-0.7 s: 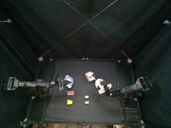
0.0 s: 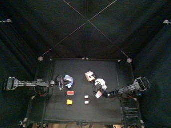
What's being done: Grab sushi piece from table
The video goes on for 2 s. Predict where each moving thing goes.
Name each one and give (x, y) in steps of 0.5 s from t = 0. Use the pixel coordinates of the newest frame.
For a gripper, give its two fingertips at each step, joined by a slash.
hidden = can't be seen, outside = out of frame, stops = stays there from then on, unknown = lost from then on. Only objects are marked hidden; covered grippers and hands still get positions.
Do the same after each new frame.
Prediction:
robot's right gripper: (92, 93)/(96, 88) (88, 99)/(90, 93) (87, 100)/(88, 94) (86, 99)/(88, 93) (86, 98)/(87, 94)

